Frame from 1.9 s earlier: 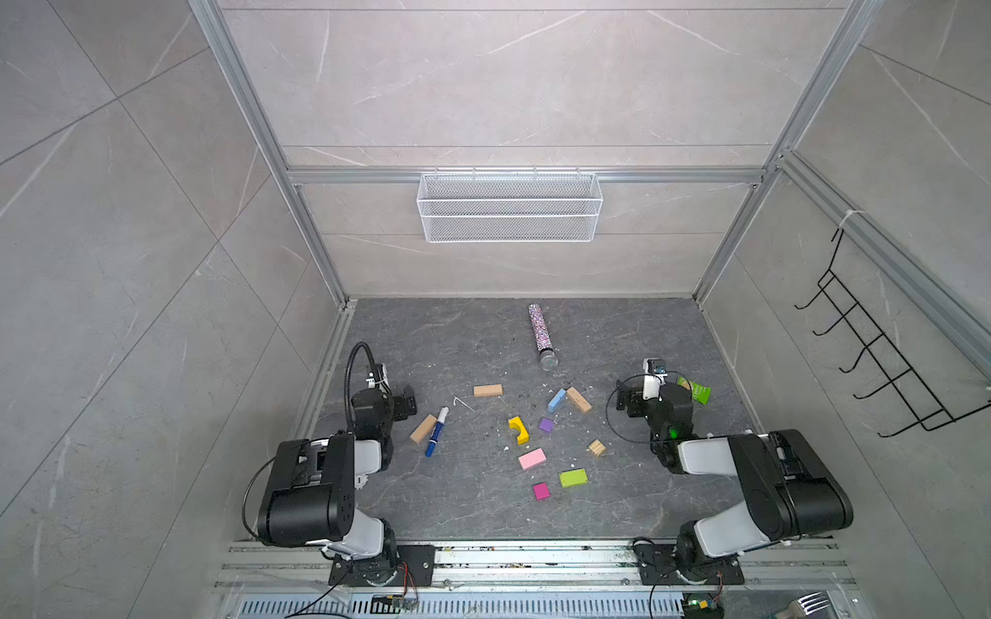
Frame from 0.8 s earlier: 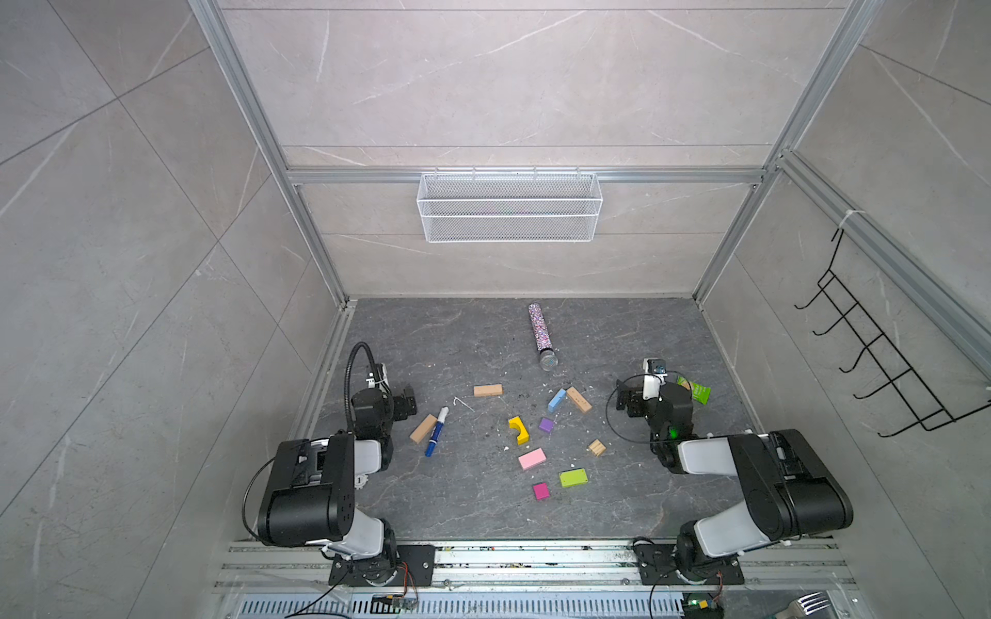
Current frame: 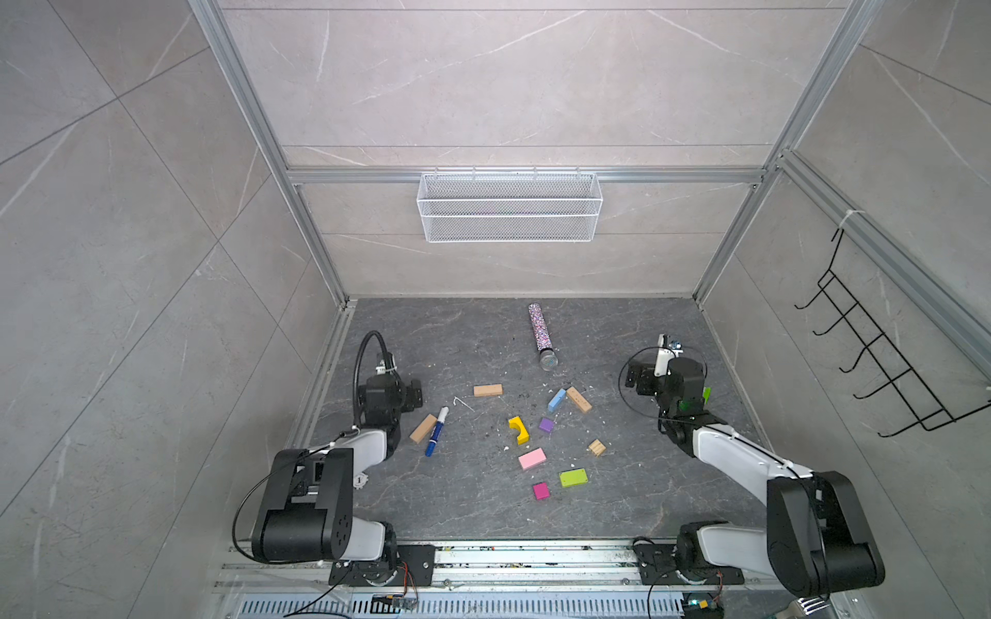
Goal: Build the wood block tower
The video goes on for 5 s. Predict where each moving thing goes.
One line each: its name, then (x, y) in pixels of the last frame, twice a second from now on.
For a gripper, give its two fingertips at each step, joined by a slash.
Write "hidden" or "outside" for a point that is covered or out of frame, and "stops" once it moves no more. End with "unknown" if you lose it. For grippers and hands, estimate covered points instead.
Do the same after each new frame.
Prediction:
blue and white marker: (437, 432) (437, 432) (437, 432) (437, 432) (437, 432) (438, 432) (438, 432) (438, 432) (448, 434) (466, 440) (482, 445)
robot's left gripper: (376, 385)/(413, 381) (392, 364)/(429, 356) (410, 387)/(443, 378) (407, 424)/(438, 412) (403, 433)/(431, 422) (403, 433)/(429, 423) (406, 437)/(431, 426) (406, 436)/(433, 424) (411, 439)/(438, 427) (410, 437)/(435, 427) (418, 430)/(427, 427)
robot's right gripper: (629, 360)/(669, 363) (613, 358)/(650, 366) (596, 375)/(630, 385) (591, 382)/(626, 389) (586, 383)/(621, 387) (585, 384)/(619, 389) stops

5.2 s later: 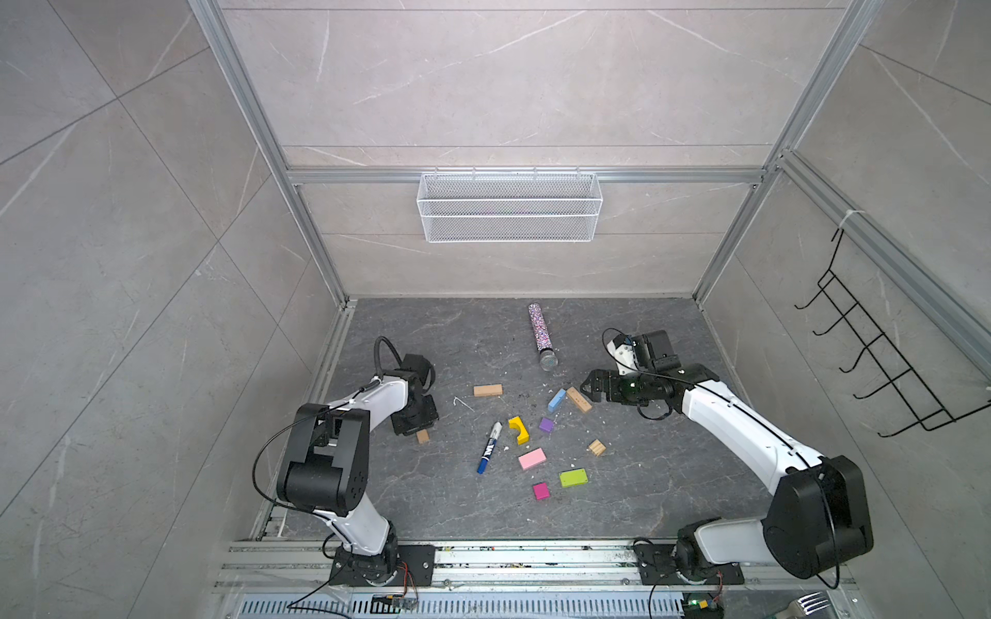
long wooden block: (420, 429) (440, 432) (449, 430) hidden hidden hidden hidden (458, 419) stops
blue and white marker: (489, 447) (505, 453) stops
robot's left gripper: (418, 430)/(427, 427) (438, 431)/(447, 428) (448, 431)/(459, 428) (445, 442)/(469, 432) (454, 443)/(476, 432) (470, 429)/(490, 418) (458, 420)/(484, 412) (439, 418)/(470, 413) (443, 417)/(475, 413) stops

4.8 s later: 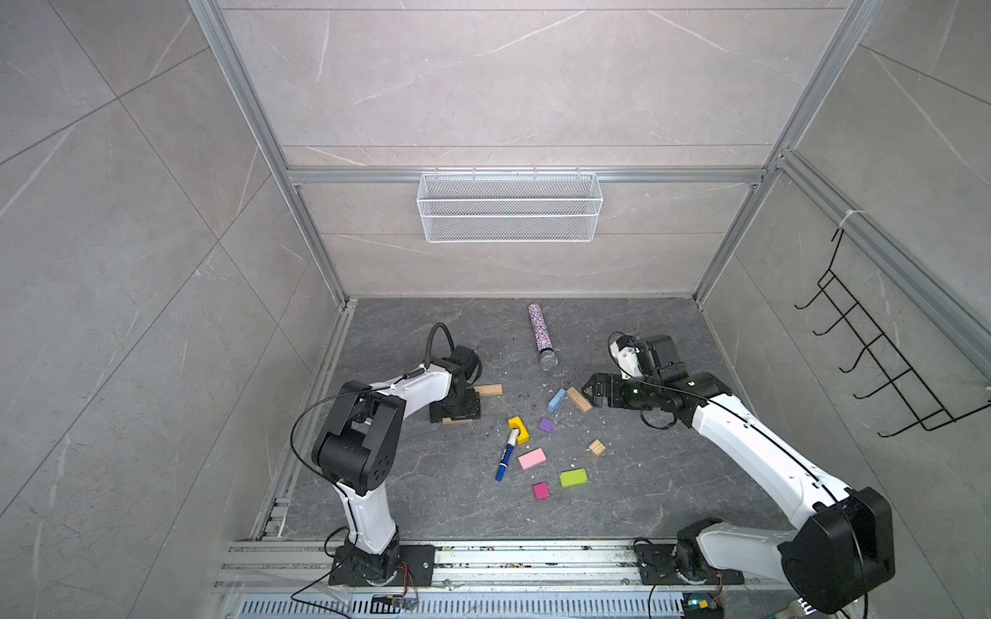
robot's left gripper: (446, 419)/(474, 416) (460, 415)/(488, 412) (459, 416)/(495, 412) (468, 394)/(503, 390) (473, 389)/(507, 388) (474, 392)/(505, 391) (476, 390)/(503, 389) (467, 397)/(493, 395) (460, 403)/(487, 401) stops
robot's right gripper: (582, 391)/(617, 394) (582, 391)/(617, 394) (582, 391)/(617, 394) (582, 391)/(617, 394) (585, 396)/(621, 397) (586, 396)/(621, 398) (586, 396)/(621, 397) (585, 396)/(620, 398) (570, 399)/(602, 398) (562, 402)/(592, 398) (561, 404)/(591, 399)

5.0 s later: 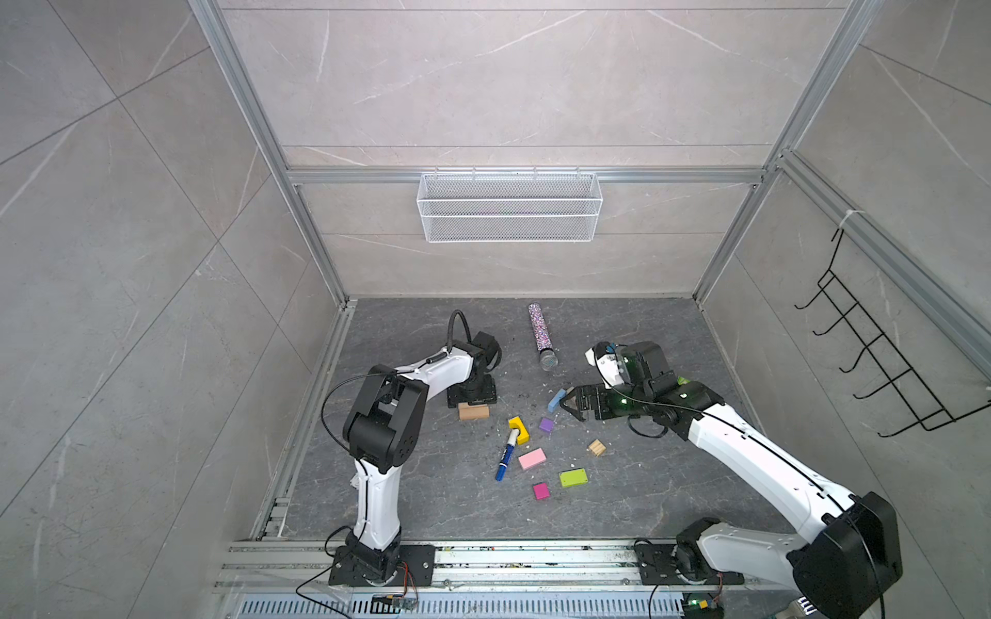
robot's left gripper: (461, 405)/(488, 402) (461, 405)/(488, 402) (461, 406)/(489, 403) (461, 406)/(491, 403) (458, 406)/(493, 402) (459, 387)/(494, 383) (458, 392)/(494, 388) (456, 401)/(493, 396) (448, 407)/(485, 400) (433, 412)/(469, 401) (421, 414)/(457, 400)

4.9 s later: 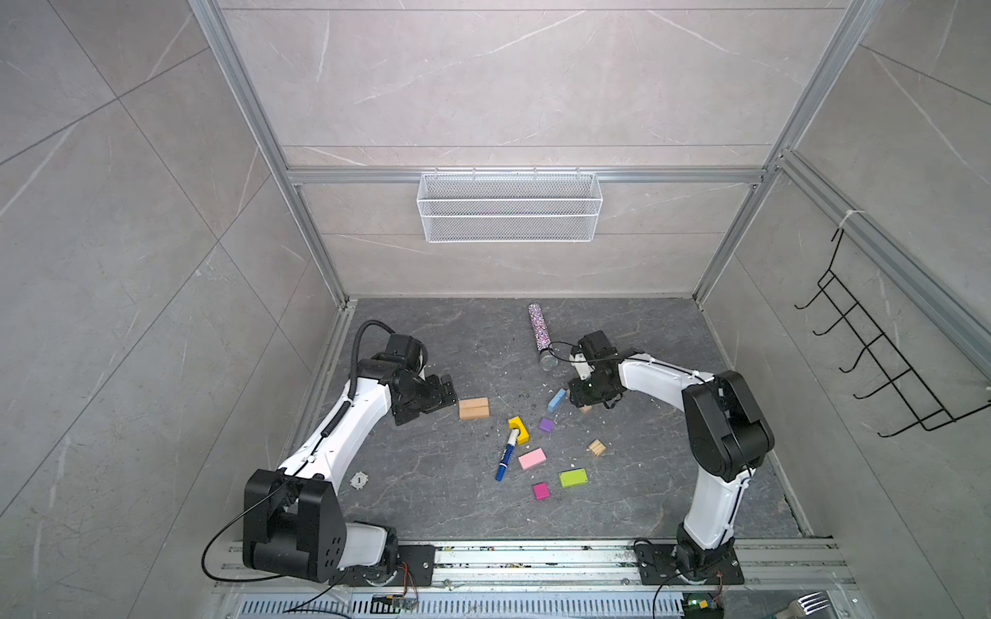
long wooden block: (579, 399) (584, 399) (587, 399) hidden hidden (468, 450) hidden hidden (468, 453) stops
robot's left gripper: (421, 414)/(457, 399) (420, 415)/(456, 400) (411, 414)/(447, 399) (395, 413)/(430, 394) (378, 416)/(412, 392) (373, 418)/(407, 393) (373, 419)/(407, 395) (381, 419)/(416, 396) (424, 410)/(462, 401) (451, 419)/(487, 427) (451, 438)/(486, 451)
robot's right gripper: (574, 400)/(584, 398) (578, 402)/(582, 401) (592, 395)/(592, 395) (564, 389)/(565, 389) (491, 419)/(491, 419) (467, 451)/(467, 450) (467, 457)/(469, 455) (461, 459)/(479, 440) (490, 439)/(522, 414) (519, 432)/(549, 413) (525, 434)/(555, 416)

